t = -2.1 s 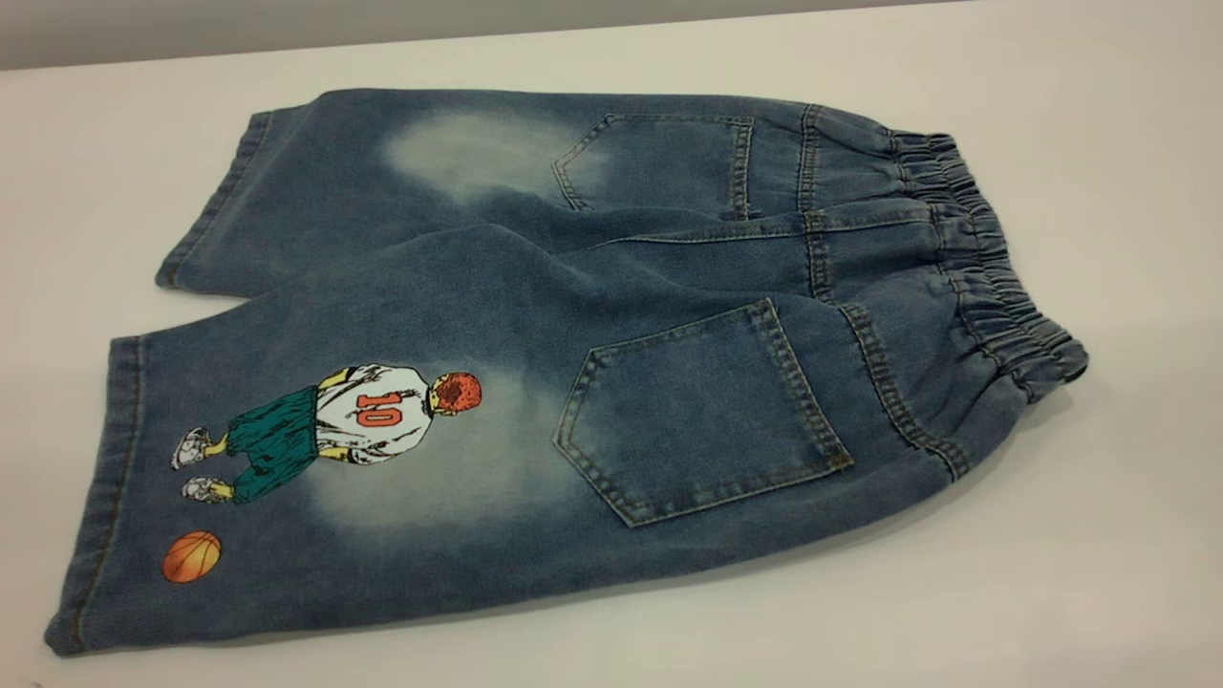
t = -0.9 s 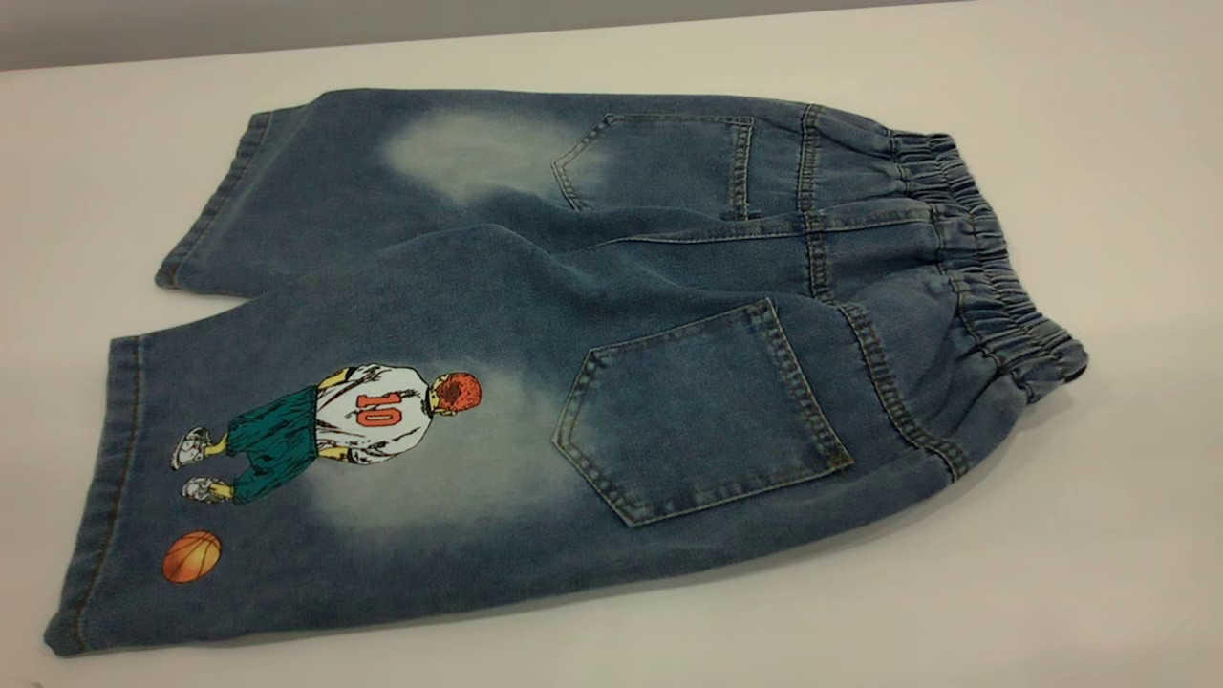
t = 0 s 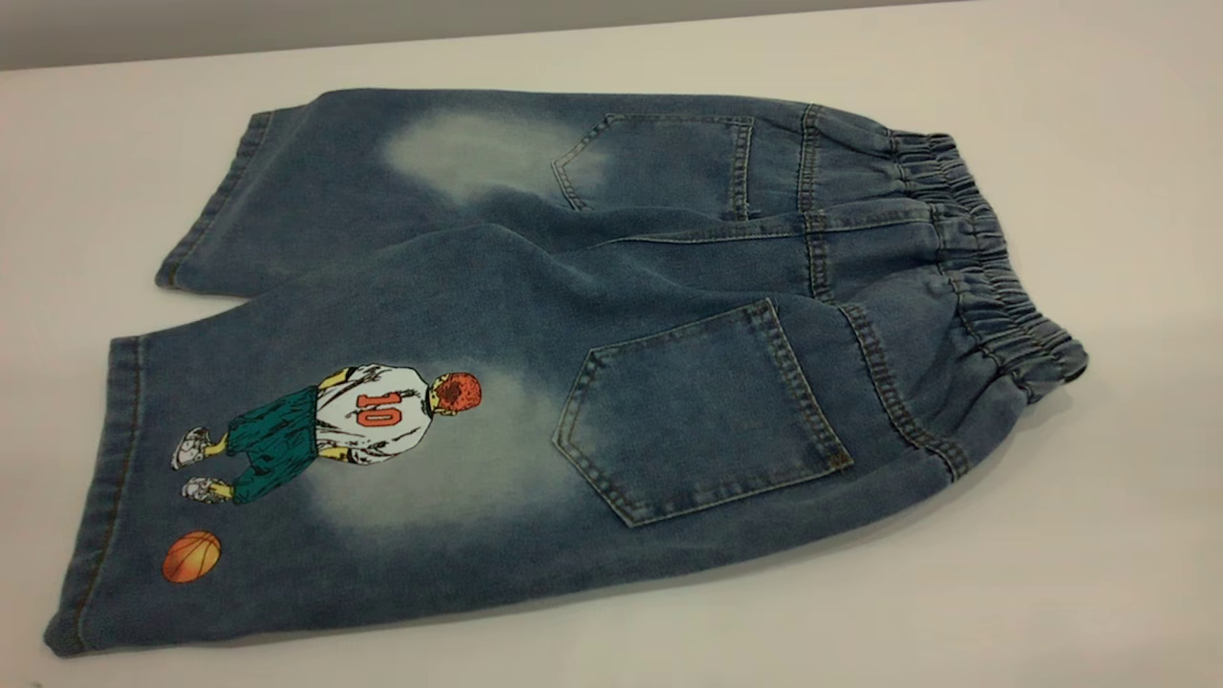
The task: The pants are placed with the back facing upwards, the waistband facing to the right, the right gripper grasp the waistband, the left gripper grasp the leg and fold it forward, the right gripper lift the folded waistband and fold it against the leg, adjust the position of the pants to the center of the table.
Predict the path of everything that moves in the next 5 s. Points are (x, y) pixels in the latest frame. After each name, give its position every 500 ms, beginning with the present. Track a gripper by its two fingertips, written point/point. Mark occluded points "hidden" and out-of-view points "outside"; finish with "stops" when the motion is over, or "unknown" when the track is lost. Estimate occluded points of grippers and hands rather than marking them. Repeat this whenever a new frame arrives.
robot's left gripper: outside outside outside outside outside outside outside outside outside outside (29, 356)/(125, 324)
robot's right gripper: outside outside outside outside (1076, 142)/(1112, 217) (1076, 267)/(1125, 325) (1067, 345)/(1121, 399) (1037, 344)/(1084, 397) (1035, 371)/(1061, 402) (1046, 391)/(1049, 394) (1045, 389)/(1047, 393)

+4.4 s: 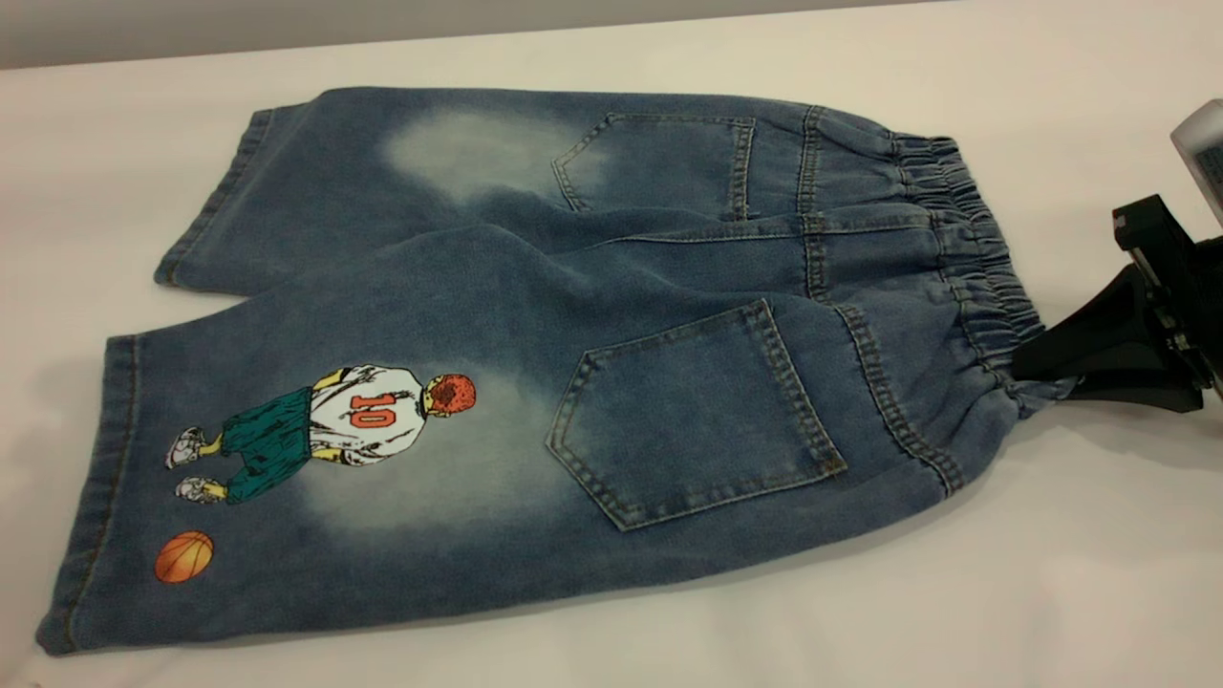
blue denim pants: (535, 352) (534, 352) (532, 353) (531, 354) (529, 354) (527, 354) (526, 347) (532, 329) (554, 246) (565, 176) (575, 152)
robot's left gripper: outside (37, 304)/(131, 269) (20, 476)/(119, 446) (48, 606)/(147, 581) (51, 619)/(148, 600) (58, 632)/(150, 615) (99, 612)/(113, 609) (94, 541)/(108, 539) (46, 304)/(60, 300) (29, 151)/(43, 147) (87, 93)/(100, 89)
robot's right gripper: (1047, 392)/(1050, 395) (1045, 389)/(1047, 392) (1042, 387)/(1045, 390) (1040, 388)/(1043, 391) (1041, 392)/(1044, 395) (1040, 393)/(1043, 397) (1038, 390)/(1040, 394) (1044, 338)/(1046, 341) (1075, 179)/(1077, 183) (1101, 16)/(1103, 20) (1063, 85)/(1065, 89)

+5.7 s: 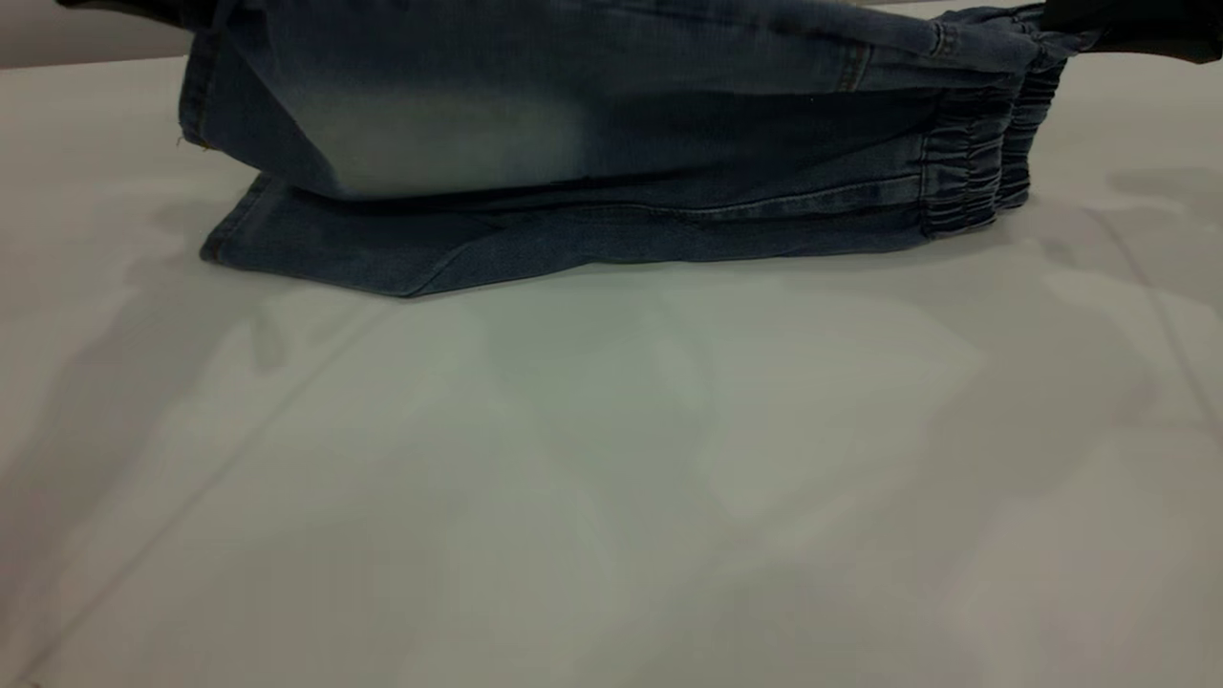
robot's left gripper: (214, 14)/(225, 11) (252, 18)/(262, 15) (275, 50)/(285, 49) (274, 47)/(284, 45) (274, 57)/(288, 56) (230, 24)/(304, 21) outside (233, 1)/outside (236, 4)/outside outside outside
robot's right gripper: (1074, 43)/(1077, 46) (1076, 26)/(1078, 29) (1017, 87)/(1021, 91) (994, 63)/(1031, 108) (987, 54)/(1029, 109) (985, 52)/(1024, 107) (983, 101)/(1025, 156) (997, 151)/(1042, 204) (967, 129)/(999, 186) (952, 140)/(978, 194) (965, 162)/(969, 171)

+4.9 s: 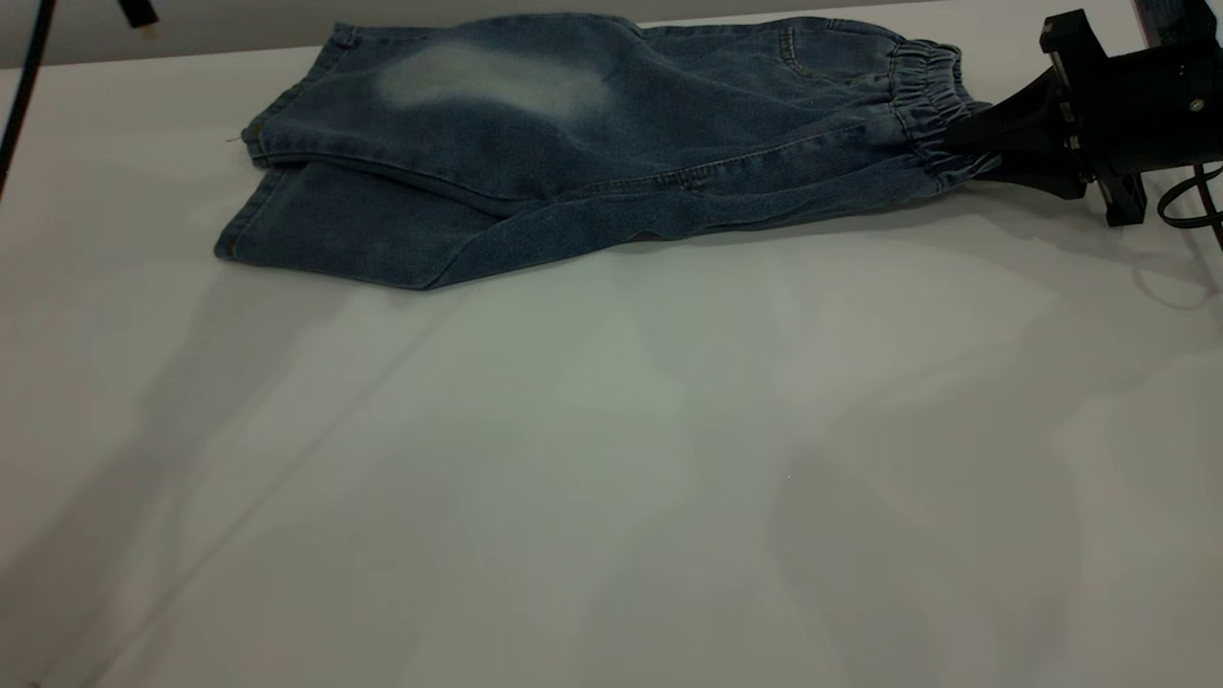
blue denim pants: (577, 141) (573, 141) (568, 141) (547, 134) (513, 128) (495, 131) (492, 132) (489, 134) (465, 133) (445, 138) (445, 164)
robot's left gripper: outside (465, 5)/outside (558, 115)/(614, 132) (553, 164)/(607, 184) (553, 169)/(607, 189) (521, 115)/(574, 140) (375, 5)/(434, 32) (309, 107)/(368, 121) (327, 132)/(385, 142) (335, 129)/(393, 137) outside
robot's right gripper: (965, 163)/(970, 172) (957, 147)/(960, 155) (953, 138)/(956, 147) (953, 51)/(954, 61) outside outside outside outside outside outside outside

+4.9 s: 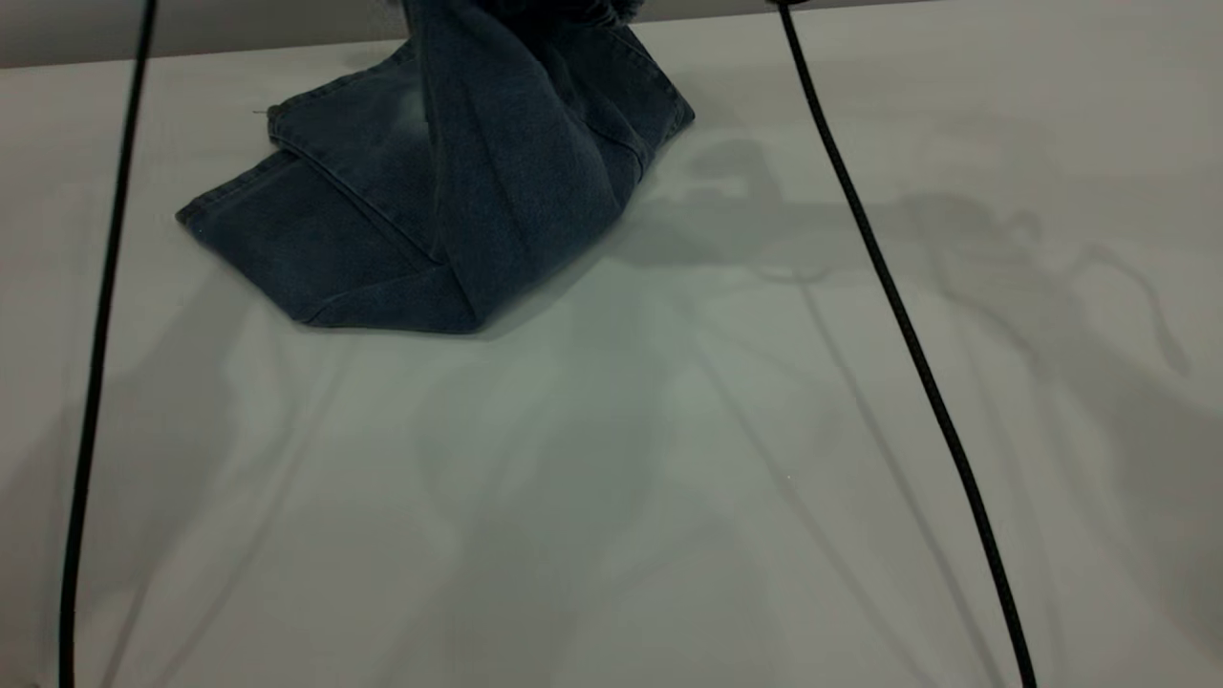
blue denim pants: (445, 162) (445, 170) (438, 178) (436, 183) (436, 183) (436, 183) (436, 183) (436, 183) (435, 183) (430, 178) (418, 164)
robot's left gripper: outside outside outside outside outside outside (533, 48)/(597, 69) (523, 128)/(583, 152) (506, 128)/(529, 141) (467, 81)/(470, 83) (342, 12)/(345, 15)
robot's right gripper: outside outside/(481, 0) outside/(465, 36) outside outside outside outside stops

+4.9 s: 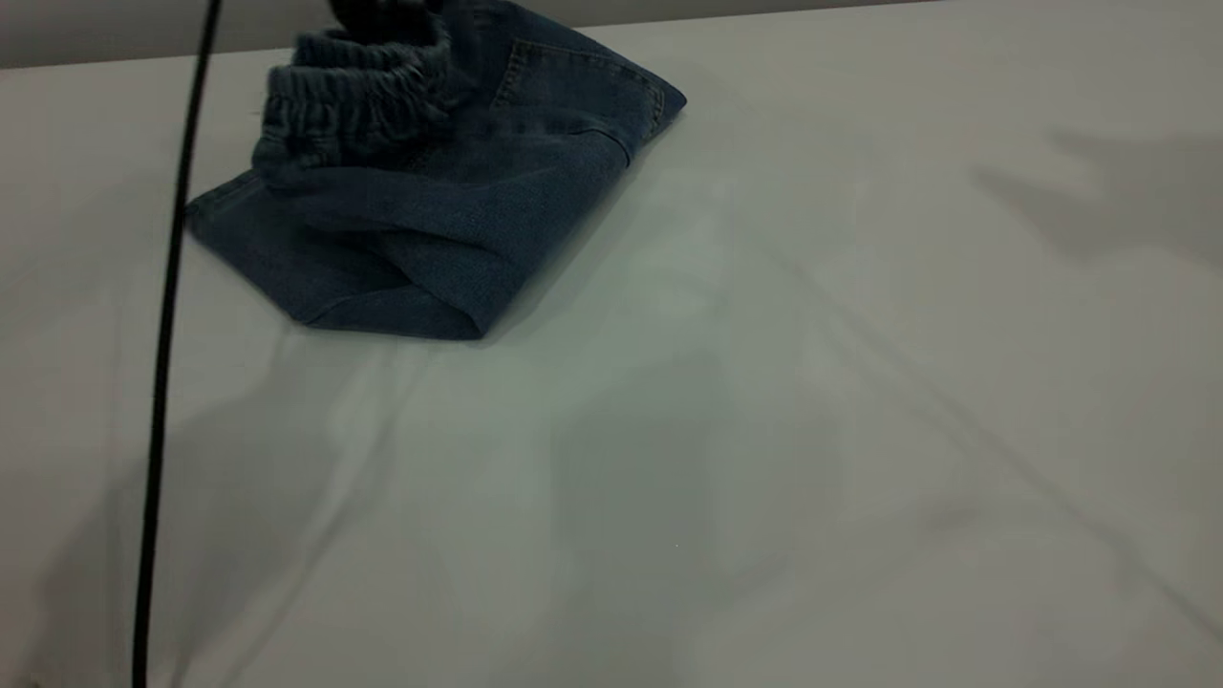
blue denim pants: (422, 166) (405, 158) (390, 151) (386, 151) (386, 151) (387, 152) (409, 164) (495, 200) (580, 237) (594, 241) (594, 241)
robot's left gripper: (372, 20)/(375, 22) outside outside/(318, 9) outside outside/(482, 20) (419, 109)/(452, 143) (440, 162)/(477, 190) (557, 202)/(609, 210) (619, 217)/(678, 221) outside outside

